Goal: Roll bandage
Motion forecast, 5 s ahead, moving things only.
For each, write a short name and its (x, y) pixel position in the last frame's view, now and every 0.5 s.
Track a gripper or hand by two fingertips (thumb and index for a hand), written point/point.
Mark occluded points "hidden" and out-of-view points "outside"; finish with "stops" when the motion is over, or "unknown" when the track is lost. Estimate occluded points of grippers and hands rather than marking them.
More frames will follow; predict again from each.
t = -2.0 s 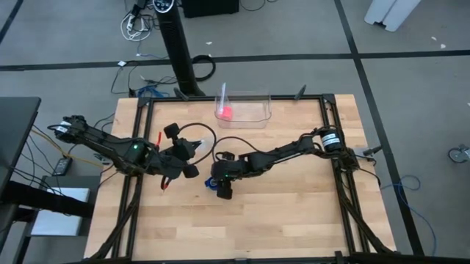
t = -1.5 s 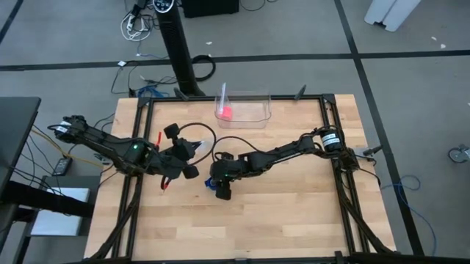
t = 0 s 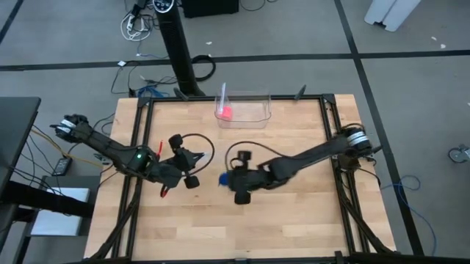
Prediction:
blue bandage roll: (225, 179) (229, 157) (232, 154) (227, 153) (222, 154) (217, 156) (218, 161) (219, 174) (218, 180) stops
clear zip bag: (201, 158) (212, 164) (210, 161) (204, 157) (207, 157) (212, 157) (218, 162) (221, 171) (220, 175) (218, 176) (217, 177)
robot's left gripper: (204, 153)/(204, 153) (211, 161)/(211, 161) (210, 157)/(210, 157) (211, 158)/(211, 158) (213, 160)/(213, 160) (214, 162)/(214, 162) (219, 167)/(219, 167) (212, 169)/(212, 169) stops
robot's right gripper: (229, 175)/(229, 174) (236, 150)/(236, 149) (238, 150)/(239, 150) (233, 151)/(233, 150) (229, 146)/(230, 145) (221, 155)/(221, 154) (220, 161)/(220, 157) (244, 160)/(244, 153) (249, 170)/(248, 164) (235, 181)/(235, 175) (231, 186)/(229, 180)

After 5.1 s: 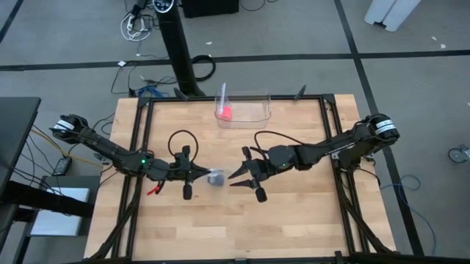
robot's left gripper: (211, 171)/(211, 171) (211, 171)/(211, 171) (211, 171)/(211, 171) (212, 171)/(212, 171) (211, 171)/(211, 171) (213, 170)/(213, 170) (214, 168)/(214, 168) (215, 167)/(215, 167) (215, 167)/(215, 167) (218, 170)/(218, 170) (220, 171)/(220, 171)
robot's right gripper: (230, 185)/(229, 179) (229, 185)/(227, 179) (229, 184)/(227, 179) (228, 183)/(227, 178) (228, 180)/(227, 175) (227, 179)/(227, 172) (227, 182)/(226, 174) (222, 183)/(221, 174) (221, 180)/(220, 171) (221, 173)/(221, 164) (222, 172)/(223, 166)

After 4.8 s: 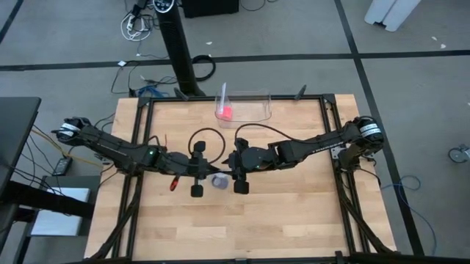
blue bandage roll: (220, 182) (215, 179) (210, 175) (209, 173) (211, 174) (212, 171) (209, 158) (206, 148) (208, 155) (217, 169) (222, 169)
clear zip bag: (221, 178) (219, 176) (216, 174) (215, 172) (215, 172) (215, 168) (212, 154) (209, 143) (212, 148) (219, 163) (223, 163)
robot's left gripper: (220, 172)/(220, 172) (221, 170)/(221, 170) (221, 168)/(221, 168) (221, 165)/(221, 165) (219, 162)/(219, 162) (218, 160)/(218, 160) (214, 146)/(214, 146) (208, 132)/(208, 132) (213, 141)/(213, 141) (226, 153)/(226, 153) (226, 154)/(226, 154)
robot's right gripper: (222, 172)/(222, 163) (223, 171)/(223, 168) (226, 170)/(226, 169) (233, 174)/(233, 173) (240, 174)/(240, 173) (249, 179)/(249, 173) (256, 174)/(256, 168) (243, 163)/(244, 160) (227, 145)/(228, 142) (232, 156)/(231, 148) (241, 155)/(241, 146)

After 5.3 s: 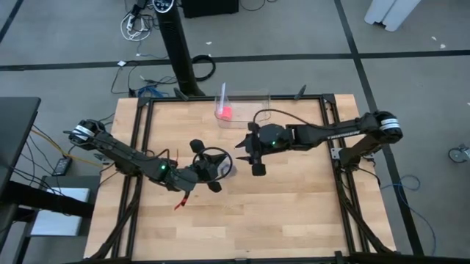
blue bandage roll: (228, 169) (222, 166) (241, 118) (247, 104) (242, 108) (239, 109) (237, 107) stops
clear zip bag: (227, 164) (224, 161) (242, 113) (246, 101) (240, 103) (238, 103) (235, 102) stops
gloved hand: outside outside outside (275, 262)/(273, 254) (255, 259)/(255, 248) (249, 259)/(248, 249) (251, 262)/(249, 254) (258, 263)/(261, 253) outside outside outside
robot's left gripper: (226, 154)/(226, 154) (226, 154)/(226, 154) (216, 161)/(218, 167) (221, 167)/(223, 175) (225, 163)/(226, 170) (227, 156)/(228, 162) (227, 155)/(228, 161) (227, 152)/(227, 158) (227, 151)/(227, 151) (208, 147)/(208, 147) (193, 144)/(193, 144)
robot's right gripper: (237, 158)/(236, 148) (235, 149)/(235, 148) (245, 109)/(245, 109) (245, 91)/(245, 91) (237, 103)/(237, 103) (232, 100)/(232, 100) (233, 106)/(231, 103) (238, 102)/(237, 98) (239, 116)/(239, 116) (261, 130)/(261, 130) (285, 138)/(285, 138)

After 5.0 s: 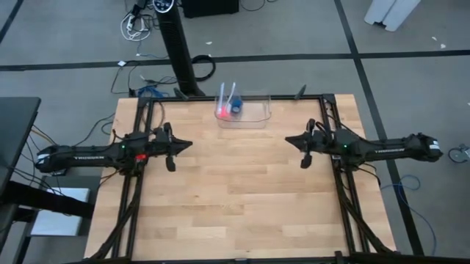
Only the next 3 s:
robot's left gripper: (193, 144)/(193, 144) (186, 147)/(186, 147) (184, 145)/(184, 145) (184, 145)/(184, 145) (182, 141)/(182, 141) stops
robot's right gripper: (285, 138)/(285, 138) (295, 142)/(295, 142) (292, 140)/(292, 140) (293, 133)/(294, 132) stops

